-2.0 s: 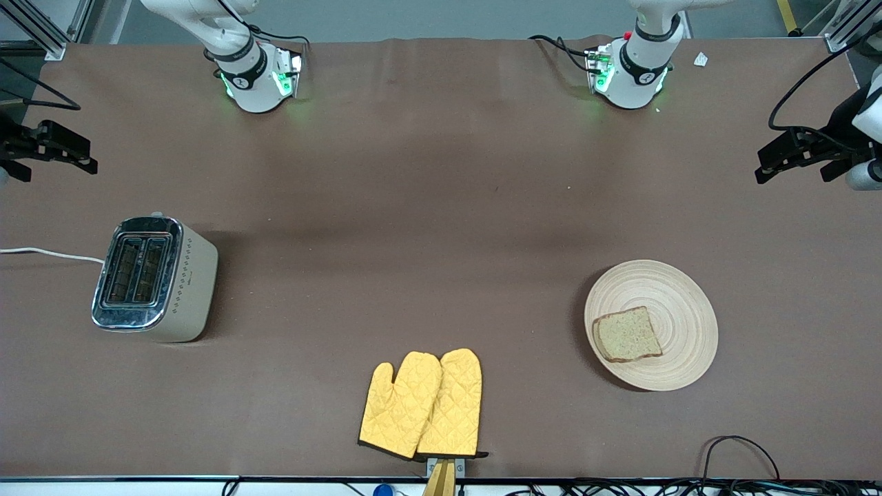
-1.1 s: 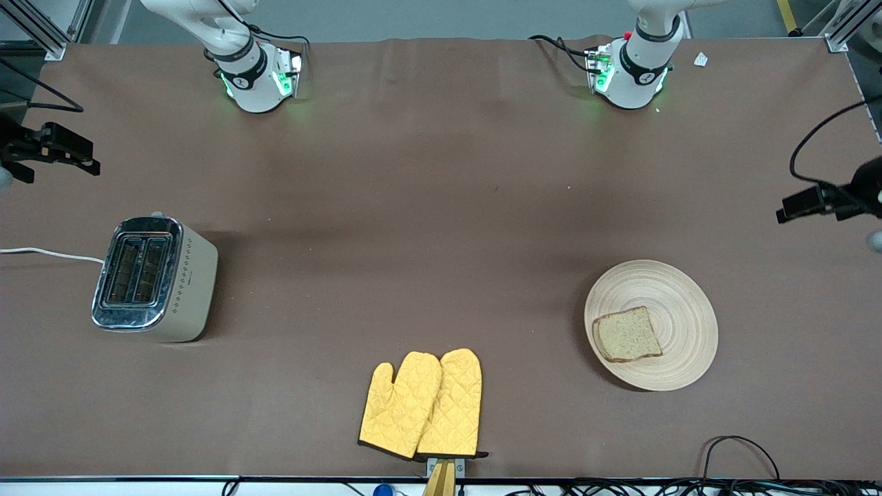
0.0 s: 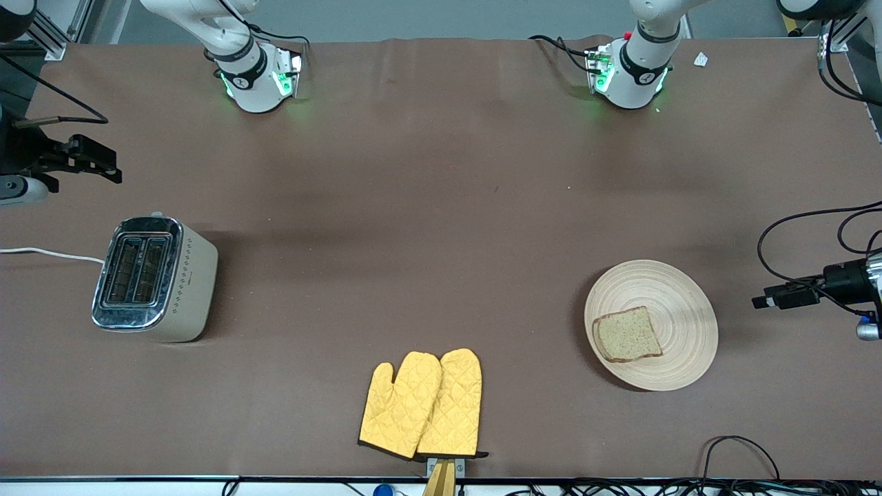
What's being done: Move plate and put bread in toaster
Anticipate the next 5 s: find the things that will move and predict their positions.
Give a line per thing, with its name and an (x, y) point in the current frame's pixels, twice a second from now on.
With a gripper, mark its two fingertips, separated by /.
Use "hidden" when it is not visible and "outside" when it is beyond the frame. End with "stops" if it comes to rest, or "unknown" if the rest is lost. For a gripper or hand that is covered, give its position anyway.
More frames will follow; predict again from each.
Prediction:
round wooden plate: (650, 325) (650, 325) (650, 325) (650, 325) (650, 325) (650, 325) (646, 327) (618, 322) (539, 332) (496, 303) (453, 275)
slice of bread: (627, 335) (627, 335) (627, 335) (627, 335) (627, 335) (627, 335) (624, 345) (592, 338) (511, 351) (469, 321) (428, 290)
robot's left gripper: (756, 303)/(768, 293) (733, 315)/(736, 309) (716, 315)/(718, 310) (714, 316)/(716, 311) (707, 316)/(709, 312) (703, 316)/(704, 314) (704, 315)/(704, 315) (679, 313)/(679, 313) (597, 323)/(598, 323) (480, 295)/(482, 295) (451, 257)/(454, 257)
robot's right gripper: (60, 187)/(118, 178) (75, 194)/(133, 184) (78, 193)/(134, 183) (84, 194)/(138, 185) (122, 211)/(169, 202) (184, 238)/(223, 230) (269, 251)/(305, 259) (276, 253)/(311, 261) (269, 257)/(304, 264) (258, 261)/(292, 267) (267, 261)/(303, 264)

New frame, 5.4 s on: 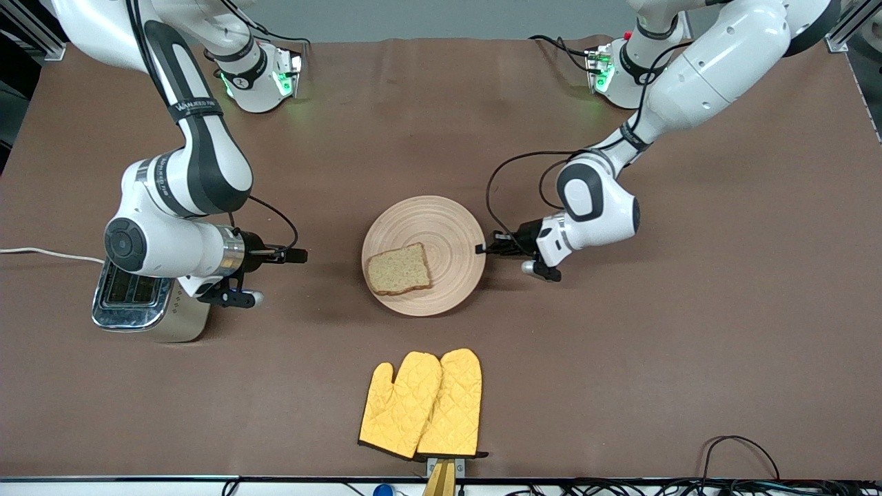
slice of bread: (398, 269) (401, 269) (404, 269) (404, 269) (404, 269) (404, 269) (404, 269) (405, 269) (405, 269) (402, 269) (353, 265)
robot's left gripper: (476, 249)/(478, 250) (496, 268)/(510, 272) (574, 306)/(589, 310) (602, 322)/(620, 323) (674, 312)/(698, 310) (736, 273)/(779, 272) (778, 215)/(838, 211) (769, 177)/(831, 173) (741, 161)/(802, 159) (743, 173)/(804, 174) (760, 178)/(821, 178)
robot's right gripper: (268, 254)/(304, 257) (287, 258)/(324, 260) (327, 257)/(365, 257) (347, 269)/(382, 266) (355, 269)/(382, 266) (359, 275)/(380, 272) (363, 276)/(381, 274) (371, 275)/(385, 272) (372, 275)/(382, 274) (375, 272)/(376, 272) (336, 259)/(338, 259)

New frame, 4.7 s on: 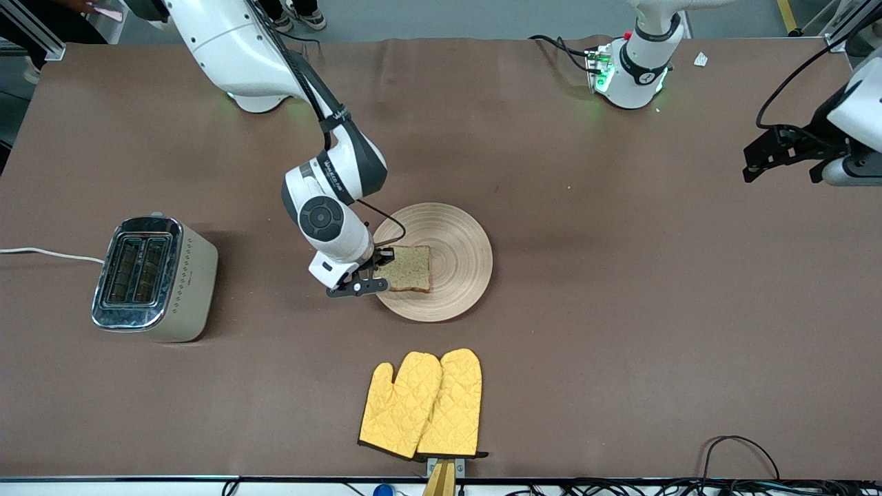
slice of bread: (401, 269) (329, 263) hidden hidden (116, 259) (98, 262) (99, 262) (115, 262) (128, 267) (139, 274) hidden
robot's left gripper: (749, 177)/(810, 178) (762, 176)/(823, 177) (771, 171)/(833, 171) (760, 170)/(823, 172) stops
robot's right gripper: (372, 266)/(374, 266) (295, 252)/(296, 252) (181, 229)/(183, 230) (113, 229)/(116, 230) (104, 244)/(106, 244) (85, 249)/(87, 250) (86, 250)/(88, 250) (105, 249)/(107, 249) (118, 253)/(120, 253) (126, 263)/(134, 264) (119, 249)/(169, 261)

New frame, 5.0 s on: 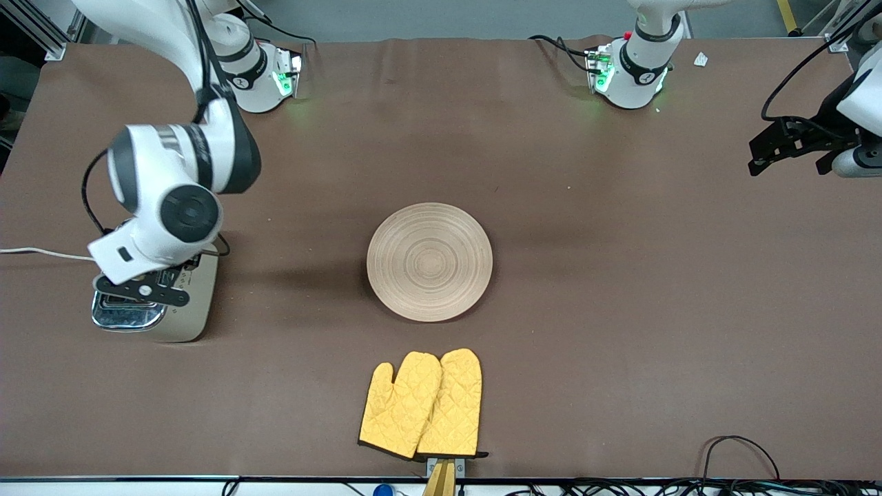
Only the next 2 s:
robot's right gripper: (118, 253)/(164, 264) (84, 210)/(143, 227) (21, 180)/(84, 189) outside/(58, 184) (26, 182)/(84, 183)

